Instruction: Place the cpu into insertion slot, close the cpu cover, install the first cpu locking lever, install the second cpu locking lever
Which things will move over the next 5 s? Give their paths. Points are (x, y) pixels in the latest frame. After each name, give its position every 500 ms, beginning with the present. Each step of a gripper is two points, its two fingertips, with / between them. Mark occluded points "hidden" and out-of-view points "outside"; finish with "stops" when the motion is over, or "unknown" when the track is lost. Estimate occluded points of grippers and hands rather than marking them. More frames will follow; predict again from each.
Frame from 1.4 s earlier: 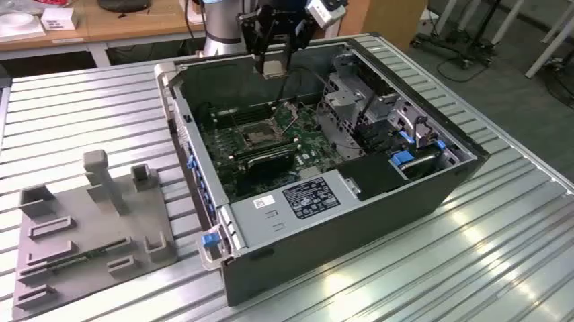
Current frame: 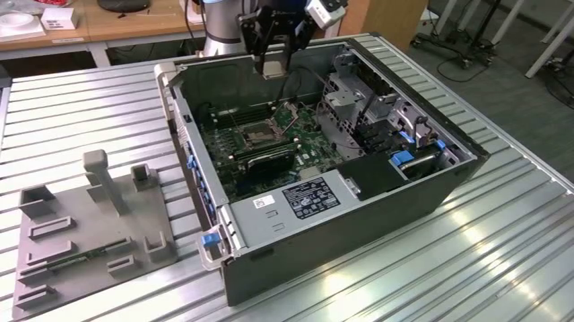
silver cpu chip: (274, 70) (273, 70) (272, 71) (271, 71) (270, 72) (269, 72) (268, 72) (267, 73) (266, 75) (264, 77) (263, 80)
gripper: (283, 71)/(261, 74) (282, 72)/(260, 75) (281, 73)/(259, 76) (280, 73)/(258, 77) (280, 73)/(258, 77) (279, 73)/(257, 77) (278, 74)/(256, 77) (278, 74)/(256, 78) (275, 75)/(253, 79) (274, 77)/(252, 81) (273, 81)/(251, 85)

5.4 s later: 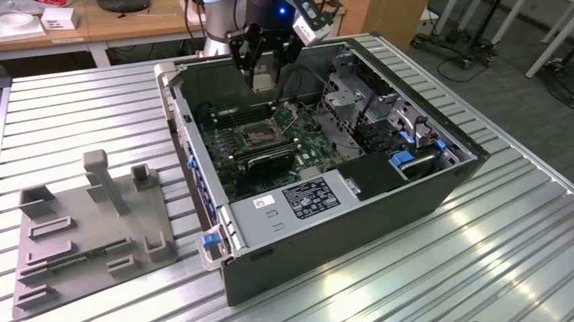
silver cpu chip: (263, 82) (263, 85) (263, 88) (263, 92) (263, 94) stops
gripper: (273, 83)/(251, 87) (273, 86)/(251, 90) (273, 89)/(251, 93) (272, 93)/(251, 97) (272, 96)/(251, 100) stops

